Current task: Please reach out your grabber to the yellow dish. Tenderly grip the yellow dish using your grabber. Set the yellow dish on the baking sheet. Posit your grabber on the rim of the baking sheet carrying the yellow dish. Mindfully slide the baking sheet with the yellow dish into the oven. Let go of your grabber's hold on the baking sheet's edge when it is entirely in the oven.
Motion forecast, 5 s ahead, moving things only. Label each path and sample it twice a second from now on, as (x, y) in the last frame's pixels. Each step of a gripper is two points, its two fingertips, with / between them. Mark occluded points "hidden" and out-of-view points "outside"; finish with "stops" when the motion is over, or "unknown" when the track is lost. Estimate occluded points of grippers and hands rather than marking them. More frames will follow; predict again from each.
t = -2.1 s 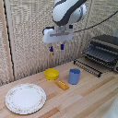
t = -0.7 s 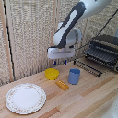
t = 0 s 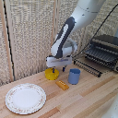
yellow bowl: (52, 74) (52, 74) (52, 74) (52, 69) (55, 58) (61, 49) (69, 45) (78, 44) (87, 43) (96, 44) (99, 47)
gripper: (64, 70)/(55, 71) (64, 73)/(55, 74) (60, 75)/(58, 75) (59, 70)/(58, 70) (62, 59)/(62, 59) (68, 51)/(68, 51) (76, 46)/(76, 46) (85, 47)/(84, 47) (94, 45)/(94, 45) (103, 46)/(103, 46) (108, 49)/(108, 49)

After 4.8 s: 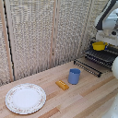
yellow bowl: (99, 46) (99, 48) (100, 50) (101, 52) stops
gripper: (107, 48)/(107, 48) (107, 51)/(107, 50) (109, 53)/(109, 52) (109, 54)/(108, 53) (109, 50)/(103, 48) (109, 42)/(101, 40) (108, 40)/(99, 38) (110, 37)/(99, 37) (111, 34)/(100, 35) (112, 31)/(100, 34) (114, 28)/(102, 33)

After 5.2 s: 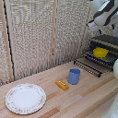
gripper: (114, 27)/(103, 32) (113, 26)/(102, 32) (108, 25)/(98, 32) (108, 24)/(99, 32) (105, 25)/(98, 34) (95, 30)/(89, 39) (86, 40)/(83, 48) (88, 45)/(85, 53) (92, 49)/(88, 57) (95, 53)/(91, 61) (96, 55)/(93, 63)

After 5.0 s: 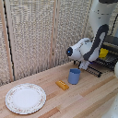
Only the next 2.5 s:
yellow bowl: (101, 53) (100, 53) (101, 53) (103, 51) (104, 51) hidden
gray metal baking sheet: (102, 54) (102, 55) (102, 54) (104, 53) (105, 53) (110, 51)
gripper: (96, 55)/(93, 63) (97, 59)/(96, 61) (97, 58)/(96, 59) (98, 56)/(97, 57) (100, 56)/(100, 57) (105, 55)/(105, 55)

